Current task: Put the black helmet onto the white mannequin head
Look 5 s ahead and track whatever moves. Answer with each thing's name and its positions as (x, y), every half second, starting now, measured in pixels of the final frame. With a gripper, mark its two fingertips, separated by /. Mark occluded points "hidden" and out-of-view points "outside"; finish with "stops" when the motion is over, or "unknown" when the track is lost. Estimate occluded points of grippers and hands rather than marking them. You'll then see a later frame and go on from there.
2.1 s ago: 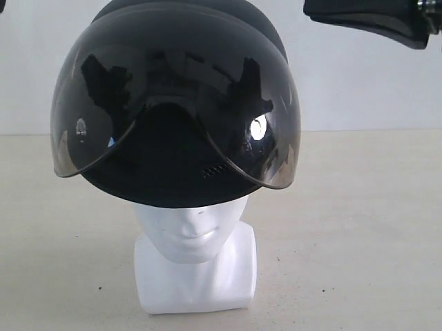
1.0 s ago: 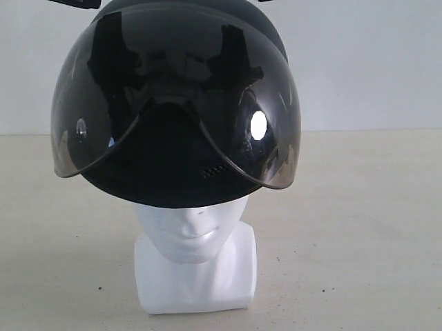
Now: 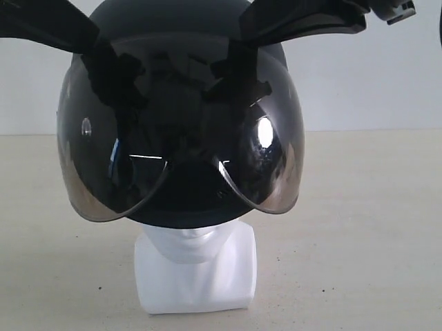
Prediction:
black helmet with tinted visor: (180, 114) (179, 124) (178, 127) (178, 127) (179, 128) stops
robot's left gripper: (89, 37)/(92, 37) (84, 55)/(87, 56) (81, 70)/(83, 70) (69, 73)/(71, 74) (98, 69)/(101, 70) (95, 81)/(98, 82) (89, 115)/(92, 116) (85, 136)/(88, 137) (78, 167)/(80, 168) (92, 101)/(94, 101) (94, 124)/(96, 125)
robot's right gripper: (238, 28)/(243, 30) (211, 62)/(216, 63) (210, 72)/(216, 74) (210, 78)/(216, 80) (211, 77)/(216, 79) (213, 85)/(218, 87) (218, 131)/(223, 132) (219, 137)/(224, 138) (220, 139)/(225, 140) stops

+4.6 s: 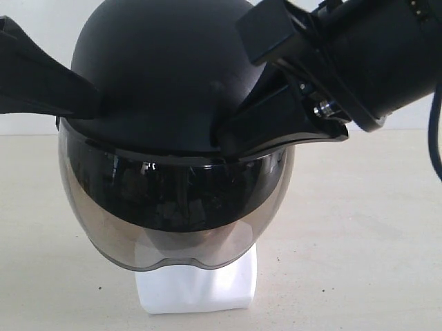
robot's left gripper: (92, 101)/(94, 102) (94, 125)/(97, 126) (96, 151)/(98, 152) (86, 140)/(89, 141) outside outside outside outside outside outside outside
robot's right gripper: (221, 141)/(226, 142) (221, 141)/(227, 142) (227, 156)/(232, 157) (239, 143)/(244, 143) (361, 78)/(367, 78) (415, 104)/(422, 103) outside outside stops

